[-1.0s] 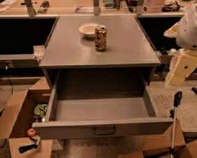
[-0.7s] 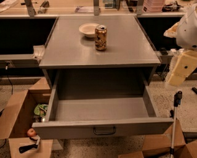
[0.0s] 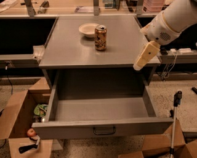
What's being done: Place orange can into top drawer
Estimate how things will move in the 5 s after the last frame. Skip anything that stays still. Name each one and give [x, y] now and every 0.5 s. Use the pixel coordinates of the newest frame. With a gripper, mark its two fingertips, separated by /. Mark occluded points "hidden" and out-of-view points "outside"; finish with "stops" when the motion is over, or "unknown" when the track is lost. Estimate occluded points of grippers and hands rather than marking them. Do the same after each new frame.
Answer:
orange can: [101, 38] [101, 38] [101, 38] [101, 38] [101, 38] [101, 38] [101, 38] [101, 36] [100, 36] [99, 38] [98, 40]
robot gripper: [136, 68]/[141, 31] [133, 65]/[140, 29] [124, 59]/[132, 27] [111, 51]/[122, 24] [103, 44]/[116, 20] [100, 41]/[111, 21] [95, 40]/[104, 24] [94, 38]/[99, 26] [94, 37]/[97, 27] [93, 40]/[96, 29] [92, 43]/[95, 31]

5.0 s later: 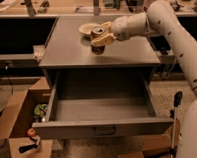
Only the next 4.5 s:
orange can: [98, 40] [97, 51] [97, 68] [98, 83] [99, 88] [101, 94] [104, 97] stops
robot gripper: [92, 43]/[95, 31] [93, 54]/[93, 39] [94, 73]/[91, 57] [95, 87]/[90, 72] [96, 93]/[93, 78] [97, 99]/[95, 84] [100, 101]/[99, 87] [101, 100]/[100, 87] stops

